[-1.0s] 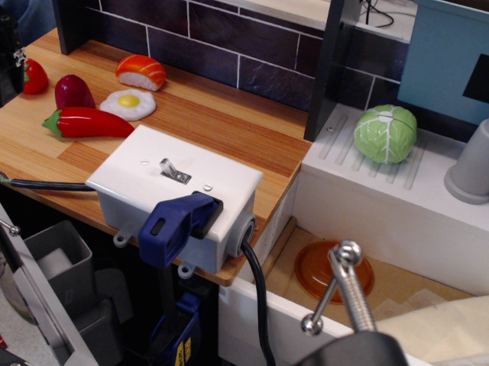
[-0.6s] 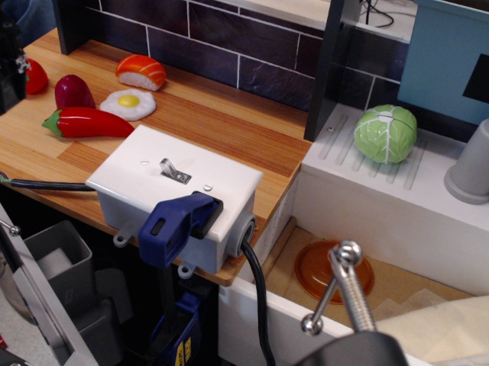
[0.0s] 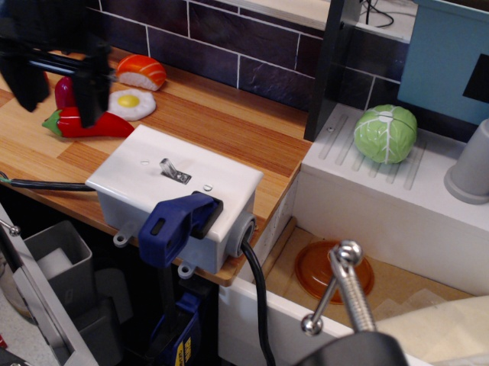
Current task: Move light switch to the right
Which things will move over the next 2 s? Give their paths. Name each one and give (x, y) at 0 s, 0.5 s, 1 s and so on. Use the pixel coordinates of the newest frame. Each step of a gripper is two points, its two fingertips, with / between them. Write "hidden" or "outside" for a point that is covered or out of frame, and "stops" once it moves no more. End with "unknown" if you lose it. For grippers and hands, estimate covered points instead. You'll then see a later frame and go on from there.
black robot gripper: (31, 111)/(89, 127) (85, 132)/(144, 143) (129, 158)/(189, 169) (150, 171)/(210, 181) (164, 175)/(227, 185)

